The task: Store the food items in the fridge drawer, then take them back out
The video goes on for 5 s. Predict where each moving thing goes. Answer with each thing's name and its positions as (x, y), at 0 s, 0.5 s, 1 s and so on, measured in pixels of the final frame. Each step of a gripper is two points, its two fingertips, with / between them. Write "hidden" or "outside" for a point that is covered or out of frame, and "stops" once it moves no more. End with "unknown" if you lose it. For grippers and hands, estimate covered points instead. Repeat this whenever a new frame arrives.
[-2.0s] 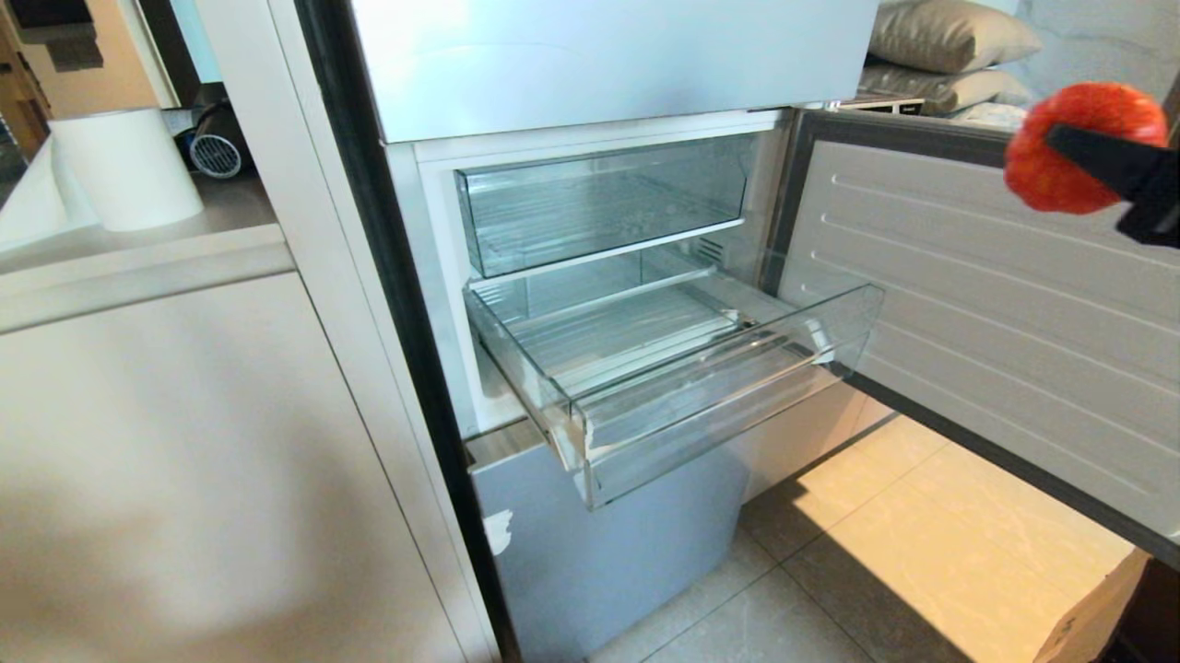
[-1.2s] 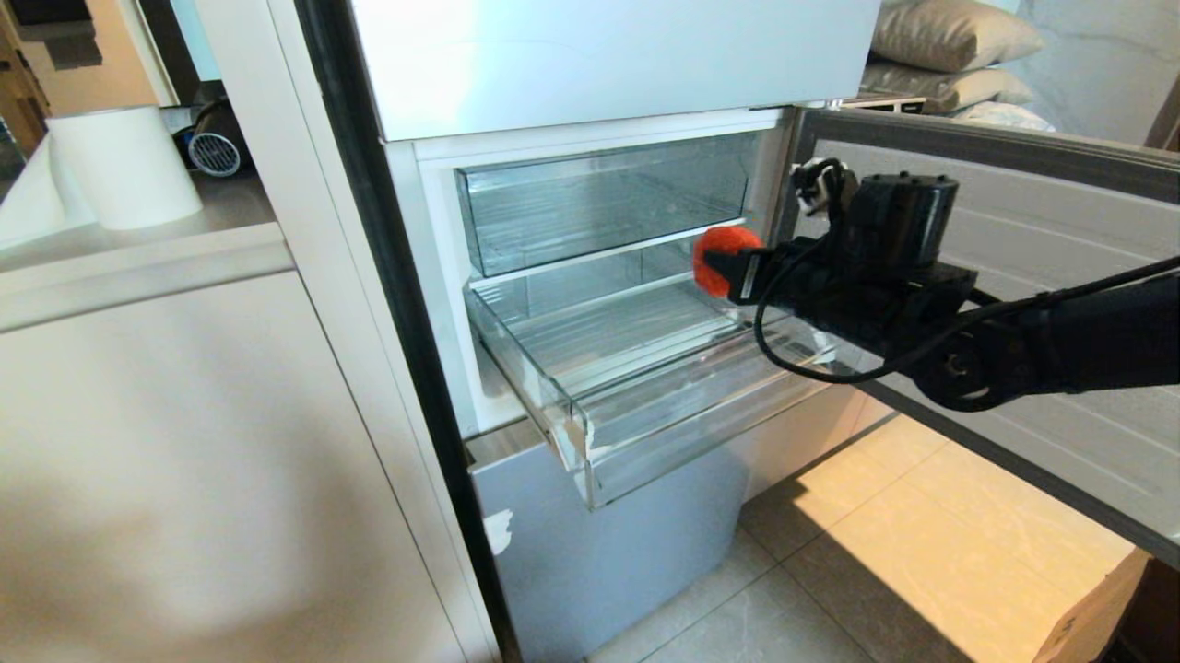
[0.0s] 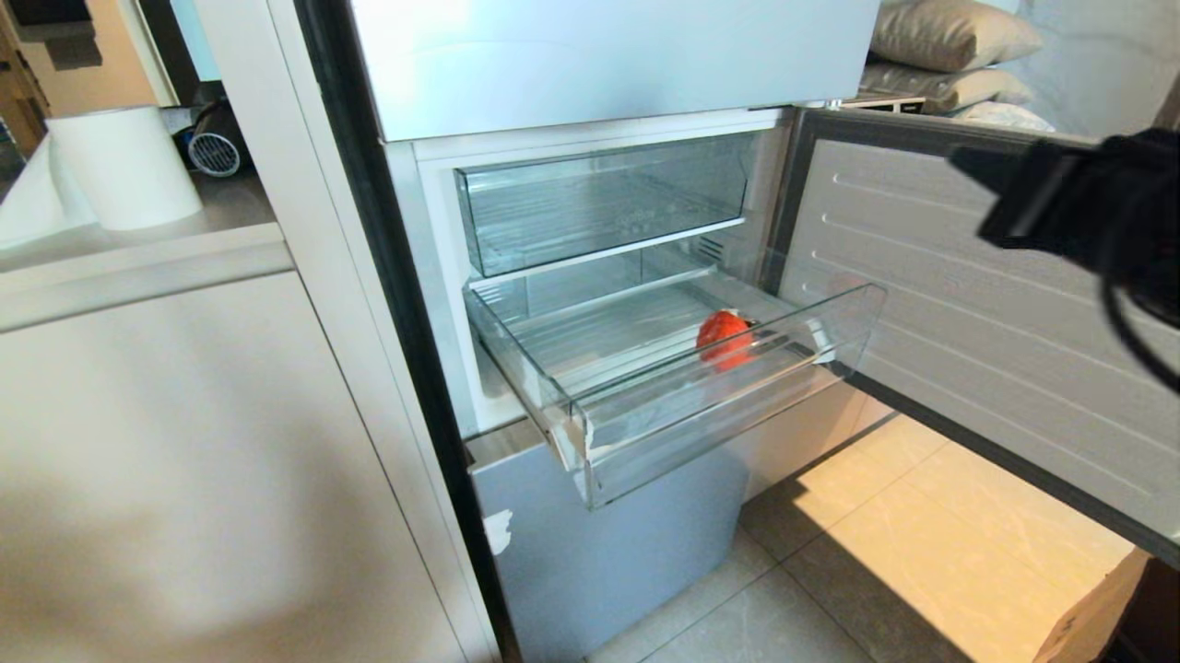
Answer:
robot's right gripper: (952, 149)/(954, 150) outside outside outside outside outside outside outside outside outside (941, 117)/(997, 134)

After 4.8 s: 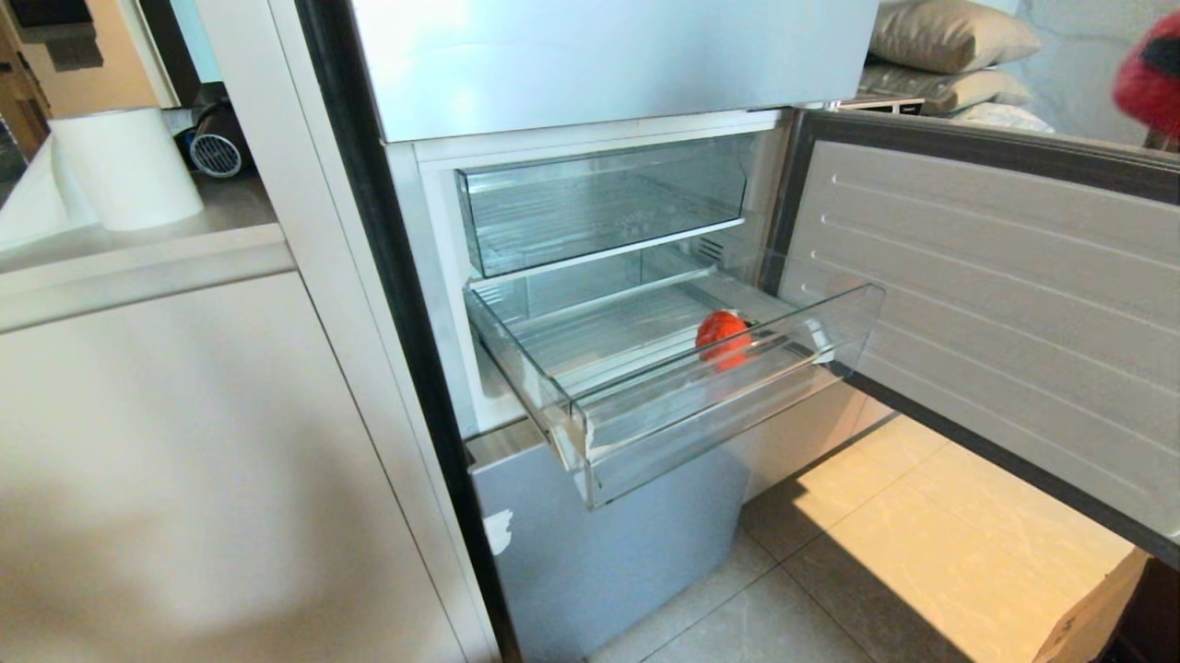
orange-red bumpy fruit: (725, 341) (725, 341) hidden hidden (725, 341) (722, 339) (691, 315) (660, 295) (649, 295) (661, 296) (669, 296)
red apple: (1173, 81) (785, 180) (692, 283) (623, 382) (611, 409) (611, 406) (569, 361) (532, 323) stops
clear plastic fridge drawer: (660, 365) (660, 365) (660, 365) (660, 365) (660, 365) (659, 363) (636, 337) (615, 314) stops
robot's right gripper: (1151, 41)/outside (730, 172)/(781, 182) (590, 263)/(641, 264) (585, 294)/(650, 294) (637, 277)/(681, 277) (760, 422)/(762, 422) (662, 392)/(664, 392) (633, 315)/(635, 315) (639, 346)/(640, 347) (589, 326)/(591, 326) (579, 308)/(581, 308)

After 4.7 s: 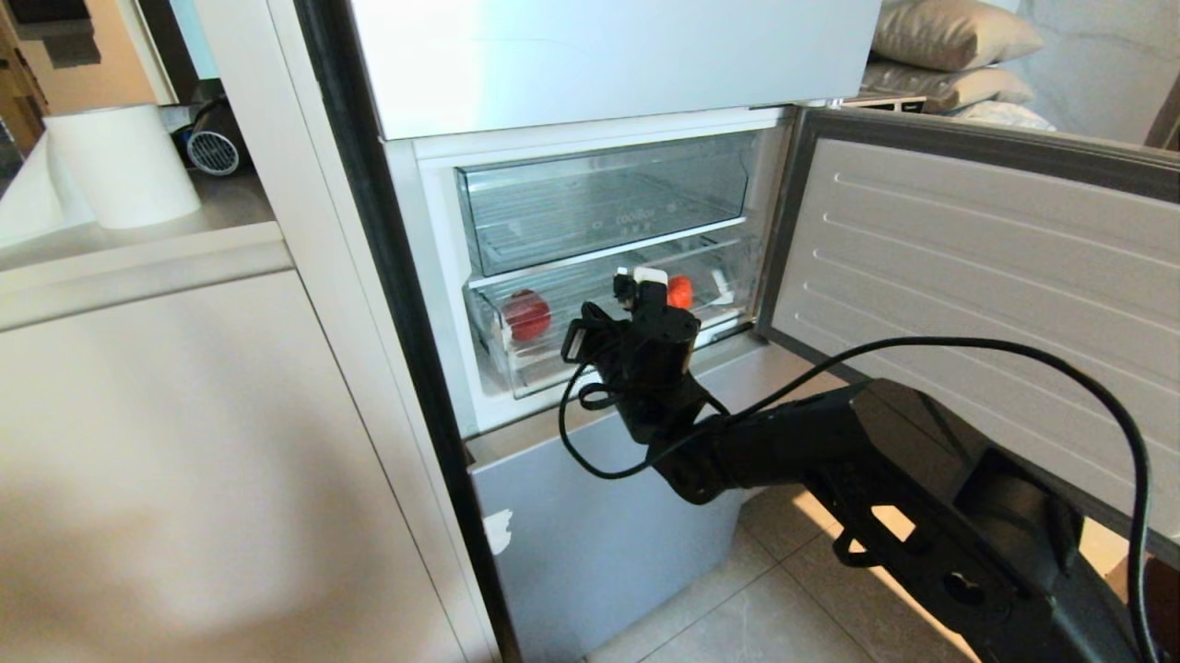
robot's left gripper: outside outside outside outside outside outside outside (176, 613)/(179, 616) (421, 476)/(423, 478) (530, 377)/(533, 377) (537, 348)/(539, 348)
robot's right gripper: (578, 303)/(579, 303) (591, 319)/(592, 319) (708, 357)/(710, 356) (1089, 463)/(1092, 463) outside outside stops

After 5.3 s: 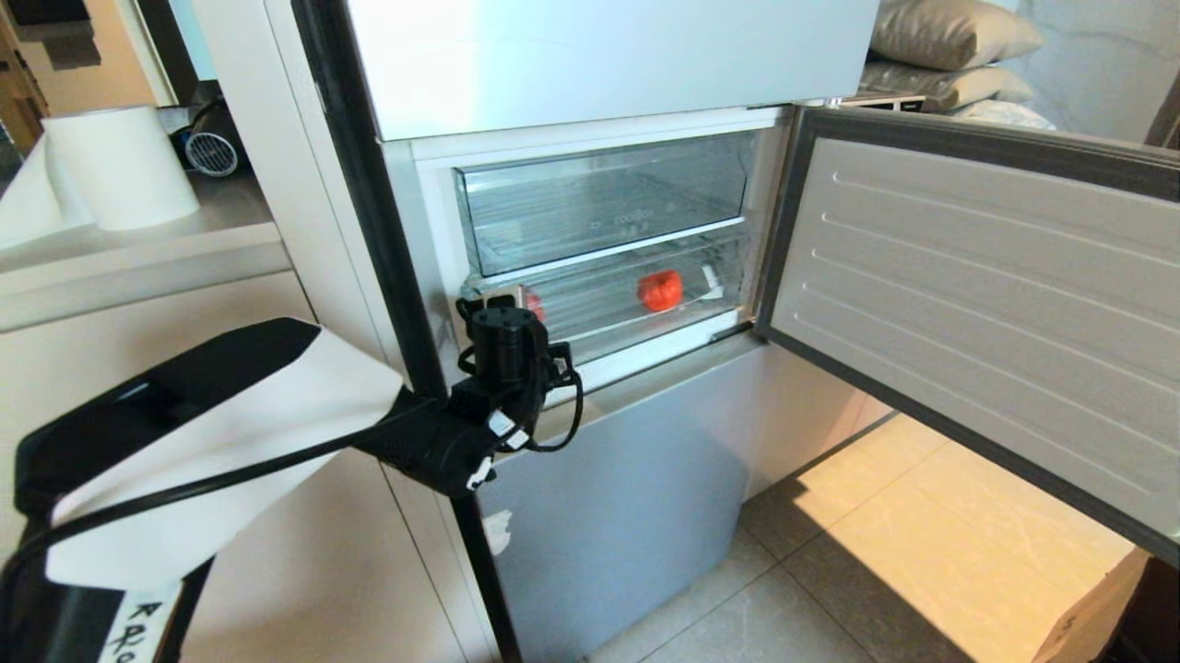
robot's left gripper: (533, 334)/(536, 334) (531, 329)/(534, 328) (526, 324)/(529, 324) (524, 322)/(526, 321) (529, 322)/(532, 322) (368, 252)/(372, 251) outside outside outside stops

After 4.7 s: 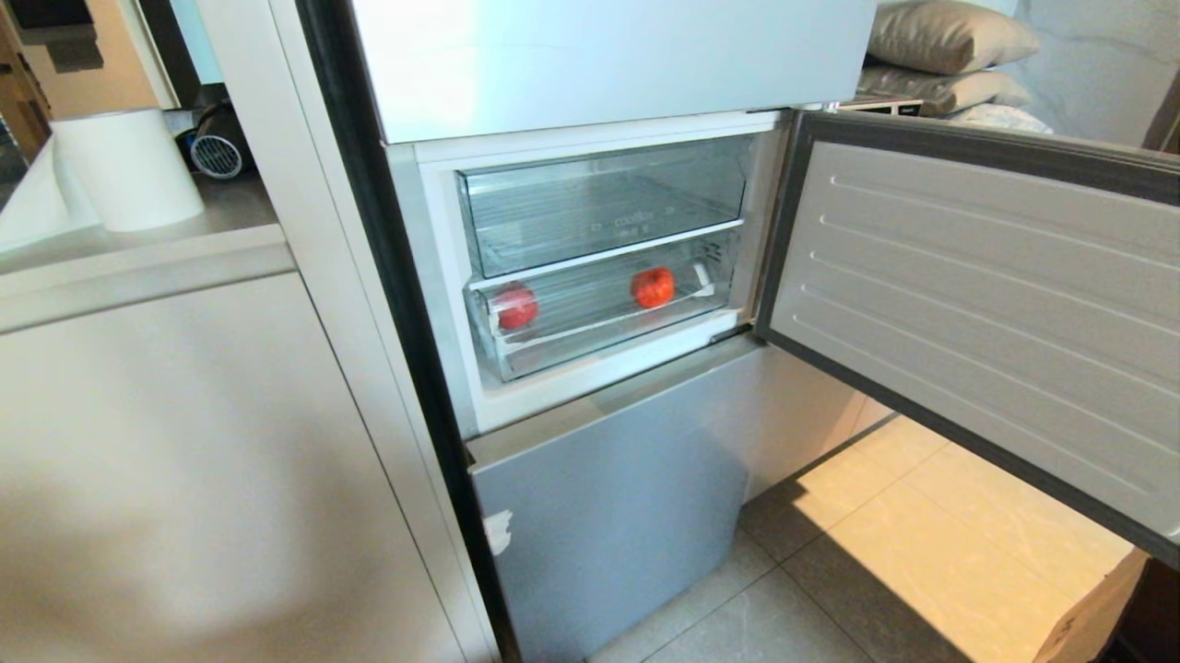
silver fridge door with white lining: (999, 304) (999, 304) (999, 304) (999, 304) (999, 304) (999, 304) (999, 309) (995, 332) (984, 356) (963, 370) (905, 368)
robot's right gripper: outside outside outside outside outside outside outside outside outside outside (951, 262)/(951, 264)

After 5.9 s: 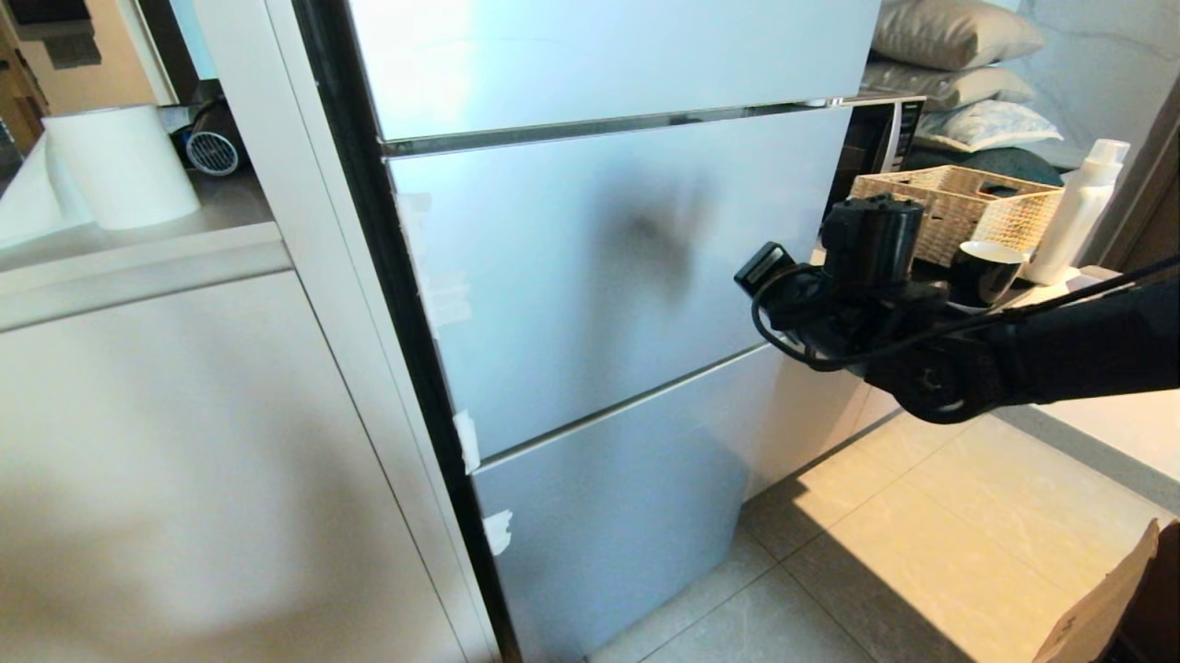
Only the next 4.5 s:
robot's left gripper: outside outside outside outside outside outside outside/(0, 570) (231, 303)/(233, 301) (345, 271)/(346, 268) (394, 280)/(395, 277)
robot's right gripper: (735, 268)/(736, 269) (883, 312)/(884, 313) outside outside stops

